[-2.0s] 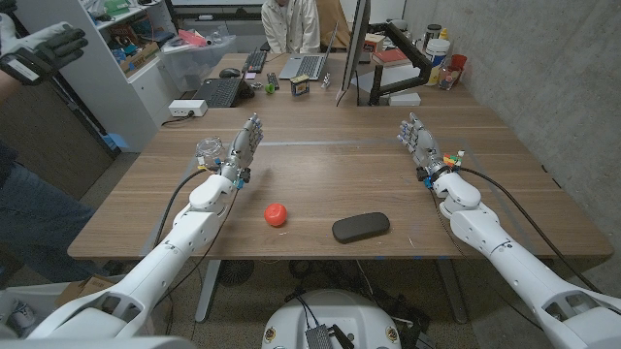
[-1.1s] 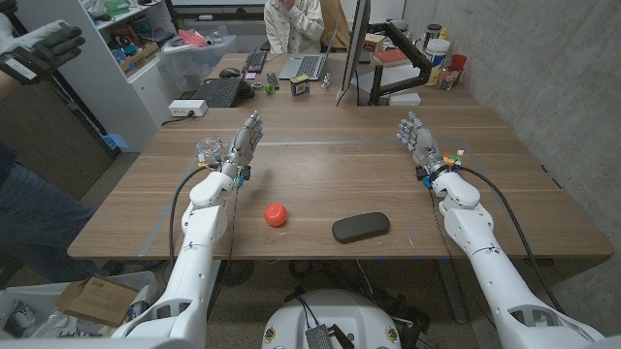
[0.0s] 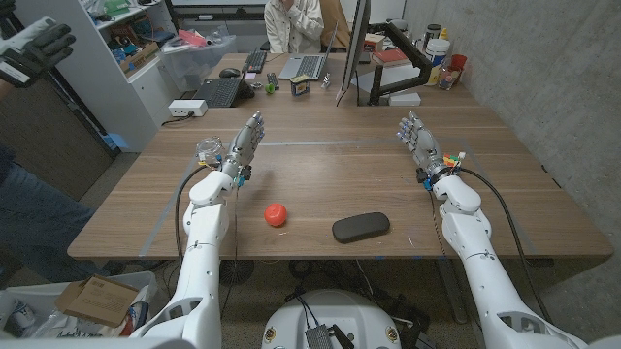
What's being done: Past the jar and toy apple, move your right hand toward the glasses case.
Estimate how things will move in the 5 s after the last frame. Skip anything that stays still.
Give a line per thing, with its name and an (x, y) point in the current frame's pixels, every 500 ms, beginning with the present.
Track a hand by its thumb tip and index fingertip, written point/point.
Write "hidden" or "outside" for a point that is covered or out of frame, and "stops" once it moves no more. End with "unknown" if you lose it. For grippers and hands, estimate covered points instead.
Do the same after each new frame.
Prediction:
right robot hand: (416, 121)/(410, 112) (415, 121)/(409, 112) (414, 121)/(408, 112) (413, 121)/(407, 111) (411, 122)/(404, 111) (408, 122)/(401, 111) (409, 121)/(401, 111) (409, 121)/(400, 111) (407, 122)/(398, 110) (403, 119)/(391, 106) (397, 117)/(384, 103)
gloved human hand: (51, 19)/(71, 28) (41, 16)/(61, 24) (31, 12)/(51, 20) (21, 9)/(42, 15) (10, 6)/(31, 13) (2, 4)/(23, 11) (8, 4)/(26, 20) (7, 4)/(25, 20) outside outside outside

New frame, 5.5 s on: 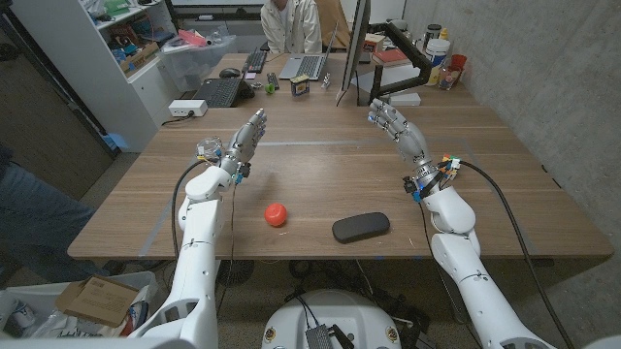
right robot hand: (391, 114)/(376, 100) (389, 113)/(376, 97) (387, 114)/(376, 97) (385, 117)/(375, 98) (384, 121)/(373, 100) (381, 124)/(370, 102) (379, 128)/(367, 105) (375, 133)/(363, 109) (370, 138)/(359, 113) (364, 144)/(353, 117) (360, 150)/(349, 122)

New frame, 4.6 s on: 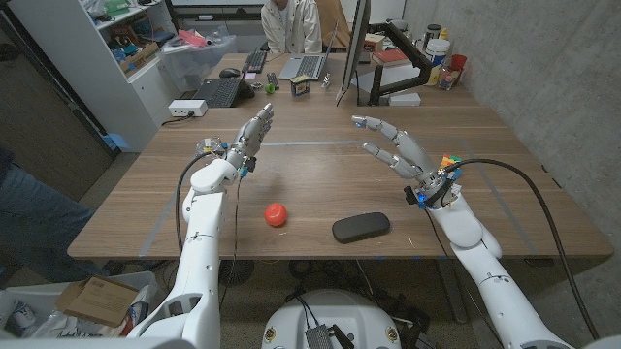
right robot hand: (363, 145)/(352, 118) (359, 151)/(348, 122) (355, 157)/(345, 128) (353, 163)/(343, 134) (350, 171)/(341, 142) (348, 178)/(338, 149) (344, 185)/(336, 155) (342, 191)/(333, 161) (340, 196)/(331, 166) (339, 200)/(329, 172) (338, 205)/(328, 178)

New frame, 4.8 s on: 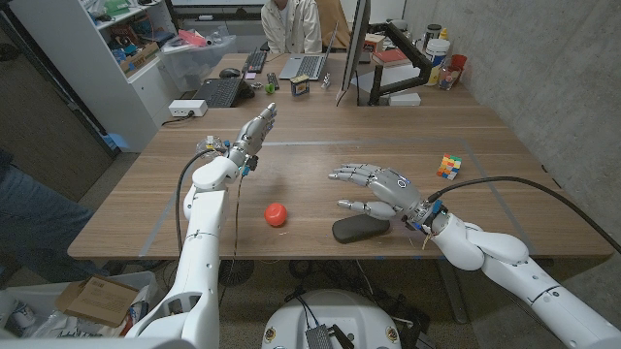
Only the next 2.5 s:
right robot hand: (338, 203)/(328, 175) (338, 207)/(328, 181) (340, 212)/(330, 187) (340, 217)/(332, 192) (341, 223)/(333, 198) (341, 227)/(333, 204)

